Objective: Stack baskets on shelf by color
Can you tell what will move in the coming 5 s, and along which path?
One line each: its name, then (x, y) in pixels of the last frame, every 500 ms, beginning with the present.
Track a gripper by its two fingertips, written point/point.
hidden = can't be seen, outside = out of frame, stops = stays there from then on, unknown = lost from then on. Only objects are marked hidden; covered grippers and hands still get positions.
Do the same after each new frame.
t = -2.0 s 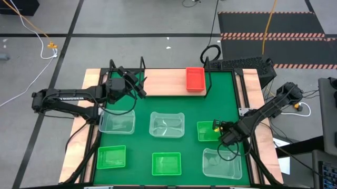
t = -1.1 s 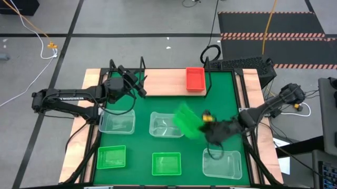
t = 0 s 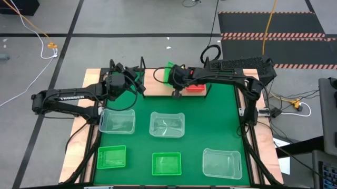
green plastic basket: (166, 164) (166, 164) (166, 164) (166, 164) (166, 164) (166, 164) (166, 164) (167, 165) (169, 169) (170, 171) (171, 171)
clear plastic container: (222, 164) (222, 164) (222, 164) (222, 164) (222, 164) (222, 164) (222, 164) (220, 163) (214, 163) stops
robot's left gripper: (139, 67)/(145, 72) (139, 67)/(145, 73) (139, 67)/(145, 73) (139, 67)/(145, 73) (139, 67)/(145, 73) (140, 70)/(146, 76) (144, 78)/(150, 84) (145, 87)/(149, 94) stops
robot's right gripper: (172, 85)/(172, 85) (176, 89)/(176, 89) (176, 93)/(176, 90) (172, 90)/(173, 88) (175, 85)/(175, 83) (186, 130)/(185, 128) (184, 160)/(182, 158) (181, 160)/(179, 159) (180, 159)/(178, 158) (173, 155)/(172, 151) (174, 160)/(172, 155)

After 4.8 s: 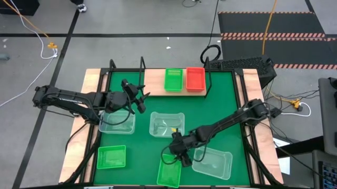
green plastic basket: (170, 171) (174, 172) (180, 113) (179, 103) (179, 105) (178, 107) (176, 104) (173, 98) (171, 93) stops
robot's left gripper: (145, 86)/(150, 93) (145, 86)/(150, 93) (150, 93)/(153, 101) (169, 111)/(169, 117) (170, 113)/(169, 118) (169, 112)/(168, 117) (169, 116)/(169, 116) (169, 112)/(169, 112) (171, 107)/(171, 107) stops
robot's right gripper: (173, 160)/(171, 153) (173, 158)/(173, 157) (189, 99)/(189, 99) (191, 95)/(191, 95) (188, 97)/(188, 97) (187, 100)/(187, 99) (186, 100)/(186, 99) (198, 90)/(200, 83) (178, 117)/(177, 110) (172, 111)/(171, 104) (174, 106)/(174, 101)

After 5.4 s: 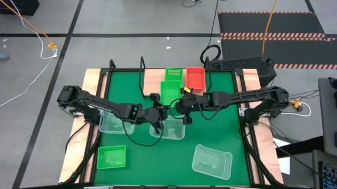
green plastic basket: (171, 94) (175, 77) (175, 74) (175, 76) (176, 79) stops
robot's left gripper: (170, 106)/(170, 106) (163, 93)/(166, 101) (150, 83)/(156, 91) (150, 83)/(155, 90) (150, 83)/(155, 89) (150, 84)/(154, 90) (148, 84)/(153, 90) (141, 84)/(146, 89) (131, 121)/(135, 125) (119, 149)/(126, 151) (121, 154)/(128, 156)
robot's right gripper: (175, 106)/(175, 105) (176, 83)/(176, 83) (178, 83)/(178, 83) (176, 86)/(176, 85) (177, 87)/(177, 86) (177, 85)/(177, 81) (185, 99)/(186, 95) (179, 105)/(180, 102) (181, 110)/(181, 107) (185, 105)/(185, 101) (187, 93)/(188, 90)

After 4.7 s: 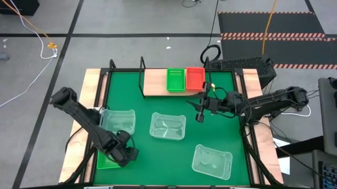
green plastic basket: (112, 157) (112, 157) (126, 165) (144, 169) (154, 170) (160, 170) (164, 168) (167, 166) (167, 166) (168, 163) (171, 157)
robot's left gripper: (124, 152)/(130, 154) (124, 155)/(129, 158) (139, 171)/(140, 172) (141, 177)/(141, 178) (141, 180)/(140, 180) (145, 176)/(145, 176) (148, 172)/(148, 173) (151, 168)/(151, 169) (152, 169)/(152, 169) (154, 167)/(154, 167) (158, 161)/(157, 161)
robot's right gripper: (186, 100)/(186, 96) (187, 93)/(188, 89) (185, 95)/(186, 91) (192, 128)/(191, 125) (196, 131)/(192, 126) (190, 142)/(183, 135) (183, 146)/(178, 141) (180, 147)/(176, 144) (181, 147)/(176, 143) (185, 151)/(180, 148) (182, 152)/(179, 149)

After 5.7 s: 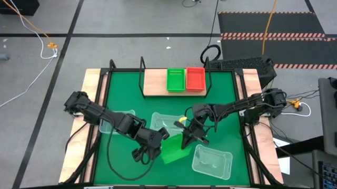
green plastic basket: (175, 149) (174, 151) (173, 154) (169, 135) (168, 98) (177, 60) (178, 66) (178, 72) (178, 75) (177, 77) (177, 78)
robot's left gripper: (160, 152)/(160, 153) (153, 164)/(152, 164) (156, 160)/(156, 160) (161, 153)/(159, 155) (142, 109)/(144, 114) (128, 91)/(132, 94) (127, 90)/(131, 92) (126, 89)/(130, 91) (131, 90)/(135, 92) stops
robot's right gripper: (182, 149)/(182, 149) (188, 148)/(184, 146) (187, 160)/(181, 157) (185, 154)/(185, 154) (172, 108)/(172, 108) (176, 71)/(176, 71) (177, 78)/(177, 78) (175, 83)/(175, 83) (177, 85)/(177, 84) (175, 85)/(175, 82) (170, 86)/(171, 84)

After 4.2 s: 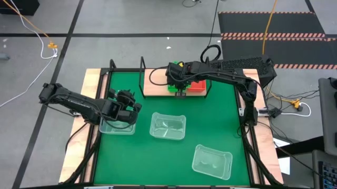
robot's left gripper: (131, 90)/(135, 92) (131, 90)/(135, 92) (131, 91)/(135, 94) (130, 93)/(134, 95) (143, 108)/(146, 111) (164, 118)/(166, 122) (157, 125)/(155, 129) (153, 125)/(150, 127) (154, 124)/(150, 126) (157, 122)/(153, 124) (158, 116)/(156, 120)
robot's right gripper: (177, 85)/(177, 84) (171, 86)/(172, 82) (170, 86)/(171, 84) (177, 85)/(177, 84) (188, 121)/(188, 121) (195, 119)/(195, 119) (194, 118)/(194, 118) stops

